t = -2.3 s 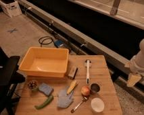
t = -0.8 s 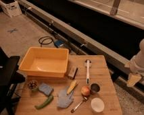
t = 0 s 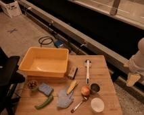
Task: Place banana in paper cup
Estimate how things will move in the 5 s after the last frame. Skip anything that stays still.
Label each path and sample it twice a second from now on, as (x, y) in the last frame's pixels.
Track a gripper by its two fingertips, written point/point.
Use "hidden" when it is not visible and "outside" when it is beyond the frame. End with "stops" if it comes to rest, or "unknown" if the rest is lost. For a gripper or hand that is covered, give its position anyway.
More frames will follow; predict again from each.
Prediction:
robot's right gripper: (129, 86)/(125, 67) (112, 82)/(108, 65) (95, 83)/(88, 66) (95, 83)/(88, 66) (91, 82)/(84, 66) (80, 84)/(73, 69) (77, 86)/(69, 72) (76, 88)/(68, 74) (76, 88)/(68, 74) (75, 88)/(68, 75) (76, 90)/(69, 78)

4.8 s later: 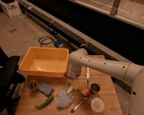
yellow banana piece: (72, 87) (72, 87) (72, 88) (71, 85) (70, 82) (73, 85) (79, 92) (82, 96) (86, 98) (91, 100) (94, 102)
grey cloth glove: (65, 98) (65, 98) (65, 99) (64, 97) (63, 96) stops
robot's right gripper: (75, 89)/(68, 77) (75, 92)/(69, 80) (73, 92)/(70, 84) (72, 89)/(71, 88) (71, 83)/(70, 82) (72, 81)/(72, 80) (79, 89)/(78, 88) (84, 96)/(84, 94) (85, 96)/(84, 94) (92, 97)/(92, 96) (96, 102)/(96, 100)

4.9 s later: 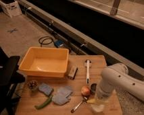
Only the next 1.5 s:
yellow banana piece: (94, 101) (94, 103) stops
robot's right gripper: (96, 101)/(96, 100) (97, 109)/(95, 98) (98, 112)/(96, 97) (99, 110)/(98, 94)

